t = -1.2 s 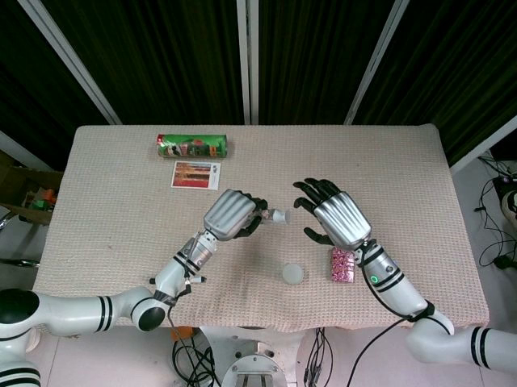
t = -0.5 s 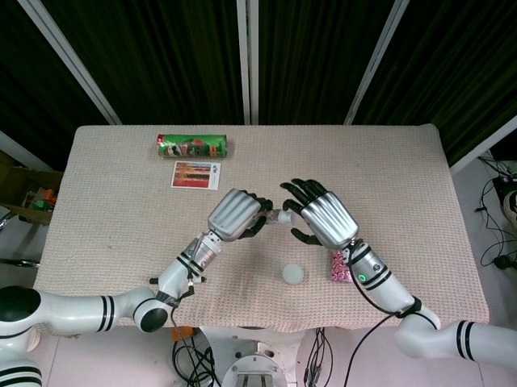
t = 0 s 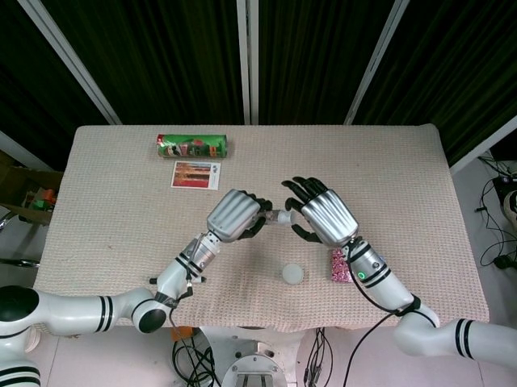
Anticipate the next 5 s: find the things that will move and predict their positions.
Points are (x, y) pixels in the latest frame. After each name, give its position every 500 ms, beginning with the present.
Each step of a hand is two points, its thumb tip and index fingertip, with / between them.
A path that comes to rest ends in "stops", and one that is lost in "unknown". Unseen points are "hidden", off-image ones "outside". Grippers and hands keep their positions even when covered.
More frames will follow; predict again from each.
toothpaste tube with white flip cap: (262, 215) (262, 216) (258, 215) (257, 215) (255, 214) (253, 212) (252, 212) (250, 210) (242, 209) (237, 213) (237, 216)
left robot hand: (263, 218)/(270, 209) (264, 219)/(270, 209) (262, 218)/(267, 208) (261, 218)/(266, 208) (260, 216)/(265, 206) (257, 213)/(263, 203) (255, 211)/(261, 201) (253, 209)/(259, 199) (243, 208)/(248, 197) (231, 211)/(239, 195) (182, 220)/(190, 198)
right robot hand: (293, 226)/(287, 208) (292, 225)/(286, 209) (288, 223)/(284, 207) (286, 222)/(283, 208) (289, 223)/(287, 210) (290, 225)/(290, 216) (293, 226)/(292, 215) (294, 228)/(291, 216) (324, 225)/(322, 212) (363, 225)/(363, 211) (390, 238)/(393, 214)

